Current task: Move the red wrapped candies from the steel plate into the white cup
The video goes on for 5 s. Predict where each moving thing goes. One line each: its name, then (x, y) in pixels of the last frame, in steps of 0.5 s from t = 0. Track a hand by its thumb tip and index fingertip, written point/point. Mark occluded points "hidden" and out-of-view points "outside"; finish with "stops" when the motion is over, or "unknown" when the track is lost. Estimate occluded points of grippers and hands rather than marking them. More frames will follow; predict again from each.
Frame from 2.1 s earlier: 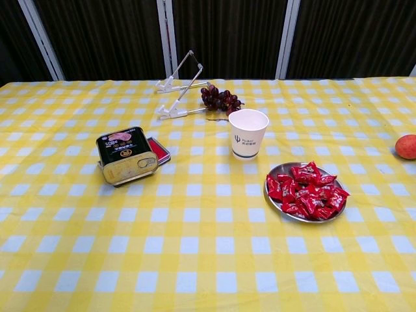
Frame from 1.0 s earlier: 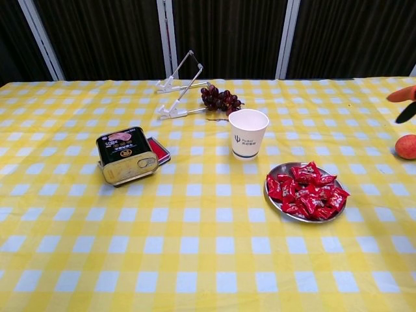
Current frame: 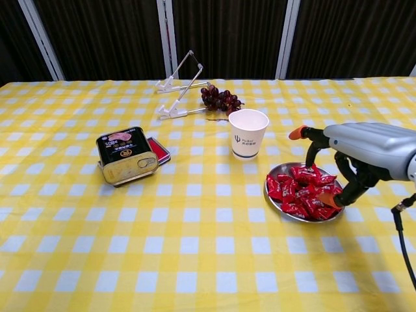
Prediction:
red wrapped candy: (286, 181) (286, 181) (286, 180) (285, 179) (284, 179) (282, 180) (281, 172) (277, 135) (257, 104) (237, 100) (224, 106)
red wrapped candy: (311, 203) (311, 203) (311, 202) (313, 197) (310, 198) (304, 195) (299, 184) (296, 148) (275, 116) (254, 111) (240, 117)
right robot hand: (318, 196)/(289, 137) (313, 199)/(285, 143) (313, 210)/(286, 158) (310, 210)/(291, 167) (305, 209)/(293, 178) (296, 197)/(291, 181) (288, 180)/(289, 171) (285, 142)/(286, 135) (263, 111)/(265, 105) (242, 106)/(245, 101) (228, 112)/(232, 107)

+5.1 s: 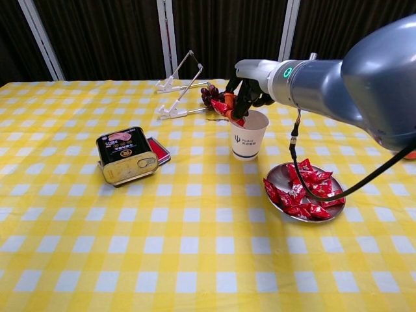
red wrapped candy: (221, 107) (225, 107) (229, 105) (234, 104) (238, 108) (244, 130) hidden hidden hidden hidden hidden
red wrapped candy: (237, 118) (240, 118) (244, 115) (249, 114) (254, 118) (258, 123) (253, 117) (247, 116) hidden hidden hidden
right robot hand: (226, 113)/(229, 109) (229, 112)/(233, 108) (233, 109)/(237, 105) (239, 107)/(242, 103) (244, 110)/(247, 107) (248, 115)/(246, 112) (242, 107)/(238, 94) (239, 105)/(236, 87) (240, 106)/(236, 81) (272, 125)/(258, 93) (308, 165)/(286, 125)

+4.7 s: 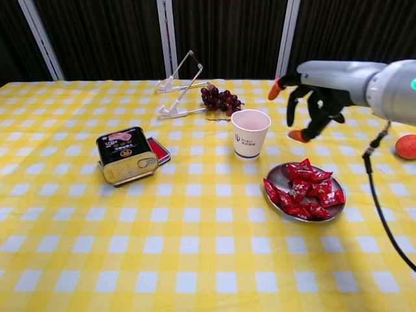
red wrapped candy: (332, 198) (332, 198) (332, 198) (331, 199) (330, 201) (325, 180) (316, 138) (288, 125) (270, 129) (265, 130) (276, 159)
red wrapped candy: (302, 175) (302, 175) (302, 175) (302, 177) (302, 183) (301, 164) (292, 122) (267, 109) (251, 115) (244, 112) (239, 107)
red wrapped candy: (319, 177) (319, 177) (318, 177) (316, 177) (312, 177) (309, 153) (302, 108) (277, 96) (260, 103) (253, 101) (248, 94)
red wrapped candy: (320, 189) (320, 189) (320, 189) (319, 189) (316, 188) (313, 165) (305, 122) (278, 109) (262, 116) (255, 114) (253, 110)
red wrapped candy: (299, 168) (299, 168) (299, 168) (298, 171) (290, 175) (289, 174) (292, 180) stops
right robot hand: (289, 135)/(270, 99) (321, 185)/(297, 142) (322, 198)/(298, 154) (319, 201)/(301, 166) (310, 197)/(306, 180) (303, 173)/(303, 161) (294, 129)/(295, 118) (269, 115)/(270, 105) (253, 122)/(255, 111) (246, 119)/(248, 109) (241, 112)/(242, 102)

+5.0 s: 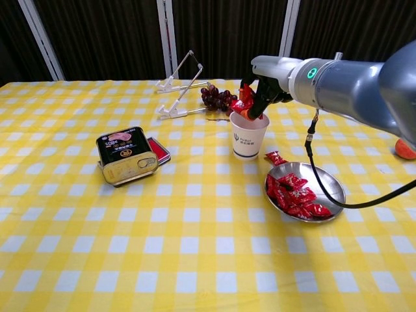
red wrapped candy: (239, 107) (246, 124) (250, 132) hidden hidden hidden hidden hidden hidden hidden hidden
red wrapped candy: (248, 94) (250, 102) (255, 114) (252, 119) stops
red wrapped candy: (253, 110) (254, 120) (254, 127) (253, 129) hidden hidden hidden hidden hidden hidden hidden
red wrapped candy: (292, 181) (292, 181) (292, 181) (292, 181) (292, 181) (292, 181) (292, 181) (292, 181) (296, 189) (287, 188) (286, 187)
right robot hand: (241, 112)/(242, 102) (245, 118)/(242, 114) (247, 116)/(242, 108) (247, 120)/(241, 97) (250, 119)/(243, 90) (290, 153)/(273, 118) (320, 203)/(296, 159) (313, 214)/(290, 169) (314, 213)/(302, 188) (307, 208)/(295, 186) (297, 207)/(278, 170)

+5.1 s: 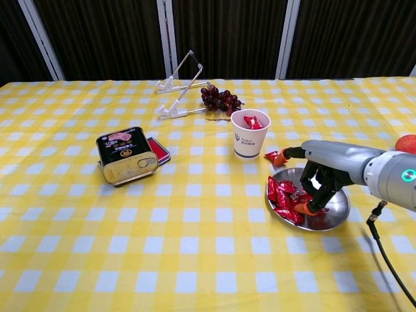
red wrapped candy: (286, 187) (287, 187) (298, 194) (300, 181) (304, 150) (284, 110) (265, 103) (261, 109) (255, 116) stops
red wrapped candy: (283, 200) (284, 200) (287, 202) (289, 188) (293, 156) (271, 116) (254, 110) (251, 115) (245, 119) stops
red wrapped candy: (273, 189) (273, 189) (273, 198) (276, 196) (281, 194) stops
red wrapped candy: (301, 198) (301, 199) (305, 206) (307, 206) stops
red wrapped candy: (314, 209) (314, 209) (326, 215) stops
right robot hand: (294, 207)/(274, 166) (292, 208)/(280, 182) (290, 209)/(287, 193) (292, 194)/(290, 180) (295, 162)/(293, 149) (273, 122)/(272, 109) (256, 115)/(256, 104) (252, 119)/(253, 109) (255, 119)/(249, 108) (264, 110)/(256, 97) (295, 124)/(286, 98)

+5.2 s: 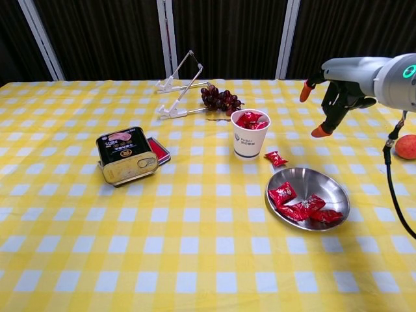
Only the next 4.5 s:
red wrapped candy: (276, 159) (276, 159) (276, 159) (276, 159) (277, 160) (282, 161) (287, 163) (289, 159) (291, 130) (276, 106)
right robot hand: (311, 134)/(302, 101) (286, 149)/(279, 120) (273, 158)/(270, 136) (271, 161)/(269, 144) (267, 164)/(270, 152) (271, 159)/(276, 153) (277, 161)/(281, 157) (279, 155)/(283, 152) (281, 125)/(285, 121) (266, 101)/(270, 97)

